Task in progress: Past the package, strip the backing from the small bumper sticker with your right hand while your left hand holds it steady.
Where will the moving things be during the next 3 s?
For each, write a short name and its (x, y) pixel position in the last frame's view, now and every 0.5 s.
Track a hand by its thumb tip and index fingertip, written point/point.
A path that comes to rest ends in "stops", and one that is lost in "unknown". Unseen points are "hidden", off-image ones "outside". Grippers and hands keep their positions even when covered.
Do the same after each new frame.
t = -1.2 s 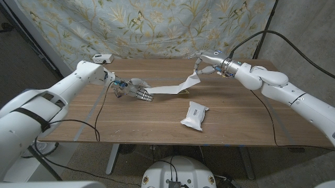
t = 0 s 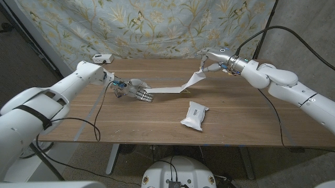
white backing paper: (194, 80) (197, 80) (199, 80) (201, 79) (203, 79) stops
right robot hand: (203, 70)/(200, 69) (206, 70)/(204, 69) (208, 69)/(206, 68) (210, 69)/(208, 67) stops

